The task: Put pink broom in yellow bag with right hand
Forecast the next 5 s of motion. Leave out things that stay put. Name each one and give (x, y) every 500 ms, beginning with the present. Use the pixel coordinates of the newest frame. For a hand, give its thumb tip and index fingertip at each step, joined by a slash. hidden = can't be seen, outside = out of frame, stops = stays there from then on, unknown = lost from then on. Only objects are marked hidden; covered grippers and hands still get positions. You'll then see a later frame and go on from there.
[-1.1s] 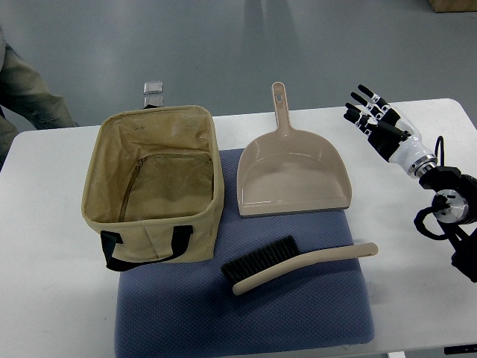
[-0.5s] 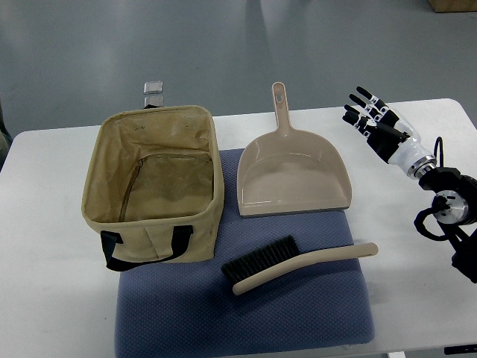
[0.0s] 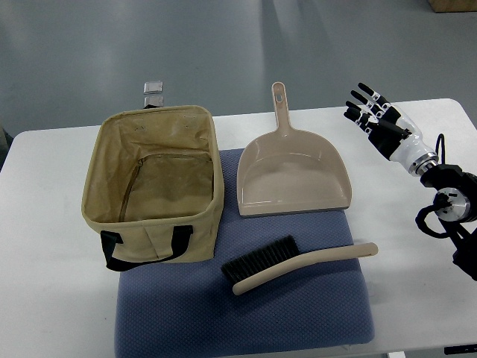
pink hand broom with black bristles: (291, 264) (291, 264) (291, 264) (291, 264) (291, 264) (291, 264) (291, 264) (291, 264) (291, 264) (290, 262) (289, 226)
white and black robot hand: (347, 113)/(360, 84) (347, 111)/(359, 82) (346, 110)/(358, 80) (342, 115)/(350, 80) (328, 155)/(312, 100) (328, 228)/(285, 176) (336, 259)/(289, 221) (339, 270)/(295, 240) (338, 267)/(304, 248) (334, 255)/(312, 244) (331, 206)/(317, 198)

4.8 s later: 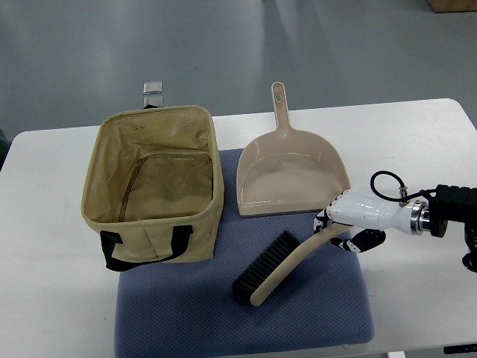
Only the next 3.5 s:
pink hand broom with black bristles: (289, 260) (288, 174) (265, 115) (214, 106) (174, 140) (166, 169) (165, 180) (165, 180)
white and black robot hand: (331, 241)/(316, 232) (331, 152)/(318, 144) (311, 88)/(297, 79) (258, 72)/(242, 63) (209, 102)/(183, 86) (209, 122)/(162, 81) (263, 81)/(235, 28) (320, 55)/(322, 1)

